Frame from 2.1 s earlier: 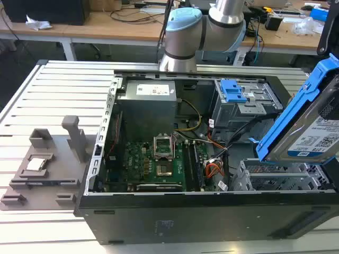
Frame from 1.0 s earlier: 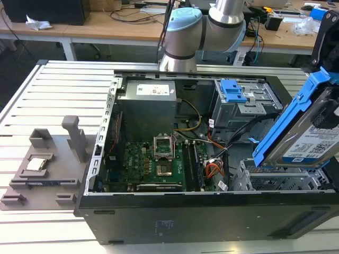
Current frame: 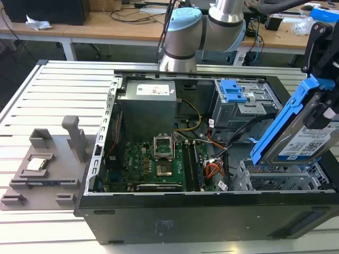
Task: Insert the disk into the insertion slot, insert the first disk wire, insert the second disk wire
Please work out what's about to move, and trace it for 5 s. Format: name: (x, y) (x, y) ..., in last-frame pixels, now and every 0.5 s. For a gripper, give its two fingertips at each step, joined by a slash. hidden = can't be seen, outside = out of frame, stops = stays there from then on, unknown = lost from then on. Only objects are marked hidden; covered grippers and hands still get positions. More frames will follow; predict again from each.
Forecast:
hard disk in blue caddy: (307, 124) (304, 129) (302, 131) (301, 134) (298, 137) (297, 137) (296, 137) (296, 137) (296, 137) (293, 140) (291, 143)
gripper: (304, 109)/(315, 123) (300, 114)/(311, 128) (300, 116)/(310, 129) (298, 118)/(308, 132) (295, 122)/(305, 136) (294, 124)/(303, 138) (295, 122)/(304, 135) (295, 122)/(304, 136) (293, 122)/(302, 136) (290, 127)/(298, 140) (288, 130)/(295, 143)

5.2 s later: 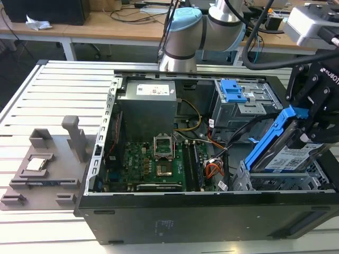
hard disk in blue caddy: (290, 144) (289, 146) (278, 160) (265, 179) stops
gripper: (287, 131)/(295, 144) (286, 133)/(293, 146) (285, 134)/(293, 146) (285, 132)/(294, 148) (285, 132)/(294, 148) (289, 140)/(289, 140) (289, 140)/(289, 140) (289, 140)/(289, 140) (288, 141)/(288, 141) (287, 143)/(287, 143) (285, 145)/(286, 145)

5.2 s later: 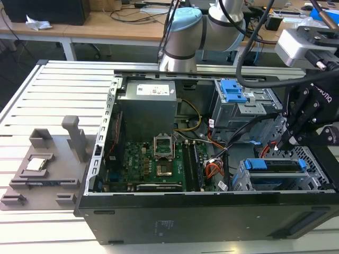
gripper: (285, 146)/(285, 146) (283, 148)/(283, 148) (285, 149)/(285, 149) (288, 148)/(288, 149) (288, 149)/(288, 149) (288, 149)/(288, 149) (287, 147)/(288, 147) (283, 136)/(283, 136) (282, 135)/(282, 135) (290, 137)/(290, 137) (294, 137)/(295, 137)

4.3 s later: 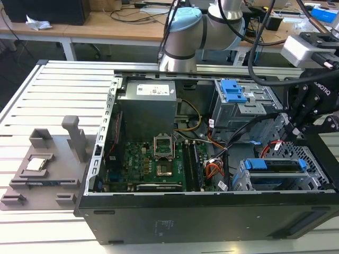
gripper: (288, 137)/(288, 137) (292, 137)/(292, 137) (295, 137)/(295, 137) (291, 132)/(299, 142) (292, 134)/(301, 144) (296, 137)/(306, 147) (296, 137)/(306, 147) (300, 141)/(302, 143) (302, 138)/(305, 141) (296, 141)/(299, 144) (294, 153)/(297, 156)

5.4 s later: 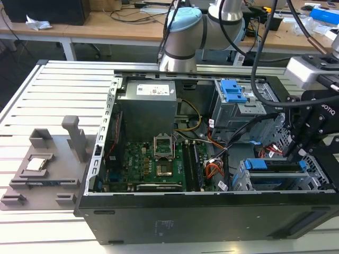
gripper: (292, 155)/(295, 158) (290, 153)/(292, 156) (287, 152)/(289, 155) (287, 153)/(288, 156) (286, 155)/(288, 158) (286, 155)/(288, 158) (286, 157)/(288, 160) (285, 157)/(287, 160) (286, 153)/(290, 159) (292, 144)/(296, 151) (293, 145)/(294, 145)

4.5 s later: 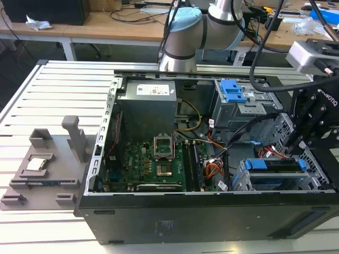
gripper: (292, 144)/(296, 151) (293, 145)/(294, 145) (294, 145)/(294, 145) (294, 144)/(294, 145) (294, 144)/(294, 144) (290, 144)/(290, 144) (284, 144)/(285, 144) (284, 144)/(284, 144) (284, 144)/(284, 144) (279, 140)/(284, 149) (264, 140)/(268, 148)

